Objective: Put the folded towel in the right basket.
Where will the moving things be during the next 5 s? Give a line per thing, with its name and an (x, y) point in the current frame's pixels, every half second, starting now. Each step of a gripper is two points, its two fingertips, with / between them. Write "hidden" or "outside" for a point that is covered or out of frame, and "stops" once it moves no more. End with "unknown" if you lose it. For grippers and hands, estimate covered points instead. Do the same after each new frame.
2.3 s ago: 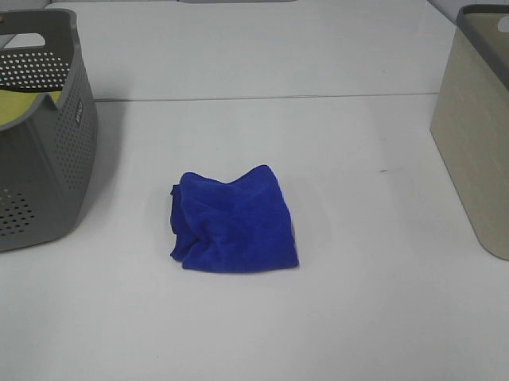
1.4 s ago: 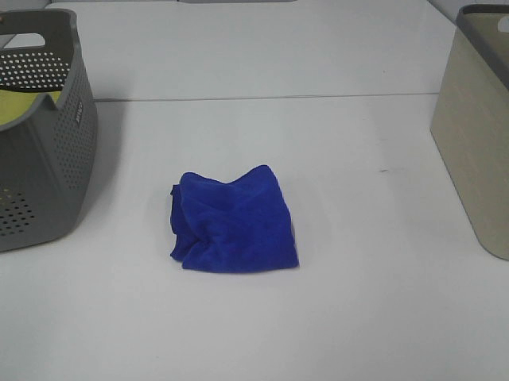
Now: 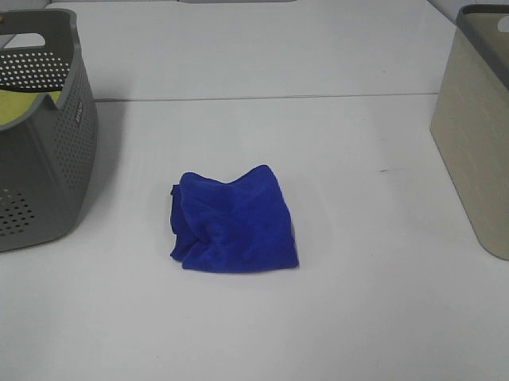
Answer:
black robot gripper: outside outside outside outside outside outside outside (258, 147)/(314, 160) (255, 191)/(309, 207) (251, 215)/(304, 233) (220, 234)/(277, 240)

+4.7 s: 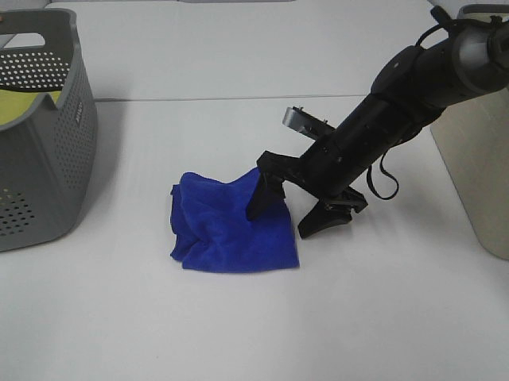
folded blue towel: (234, 223) (225, 224) (213, 224) (211, 226) hidden hidden hidden hidden hidden hidden hidden
black robot gripper: (250, 218)/(302, 236) (226, 238)/(264, 242) (235, 241)/(240, 242) (231, 234)/(236, 236) outside outside outside outside outside outside outside

